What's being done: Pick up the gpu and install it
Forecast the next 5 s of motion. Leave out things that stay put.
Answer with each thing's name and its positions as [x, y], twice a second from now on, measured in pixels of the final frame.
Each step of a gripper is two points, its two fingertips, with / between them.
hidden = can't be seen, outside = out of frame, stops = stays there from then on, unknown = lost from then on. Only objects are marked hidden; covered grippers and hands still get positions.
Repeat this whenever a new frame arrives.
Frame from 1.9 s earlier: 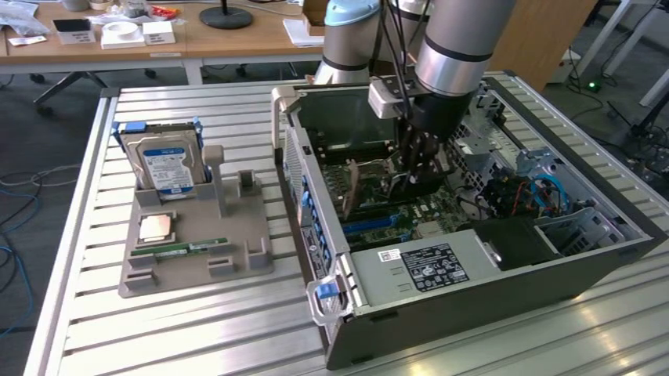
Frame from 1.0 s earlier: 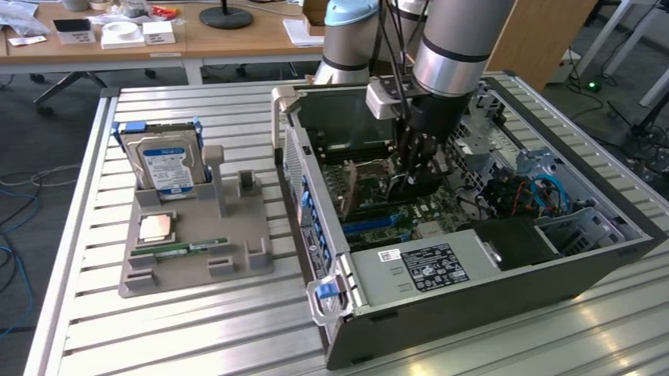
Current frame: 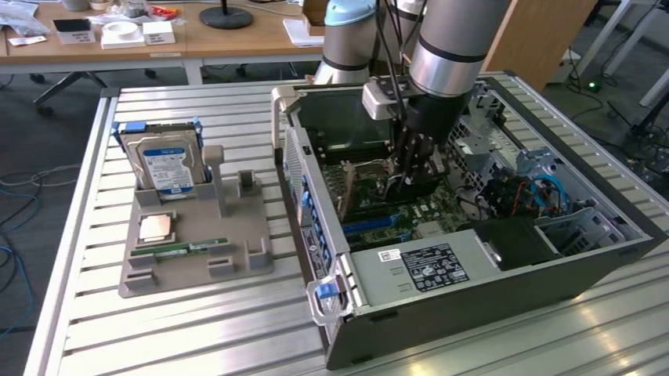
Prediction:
graphics card: [392, 185] [391, 186] [389, 186] [388, 188] [386, 190] [386, 191] [385, 192] stops
black robot gripper: [403, 183]/[401, 176] [402, 183]/[400, 177] [401, 184]/[399, 178] [399, 186]/[397, 179] [398, 187]/[396, 181] [397, 189]/[395, 183] [397, 190]/[394, 183] stops

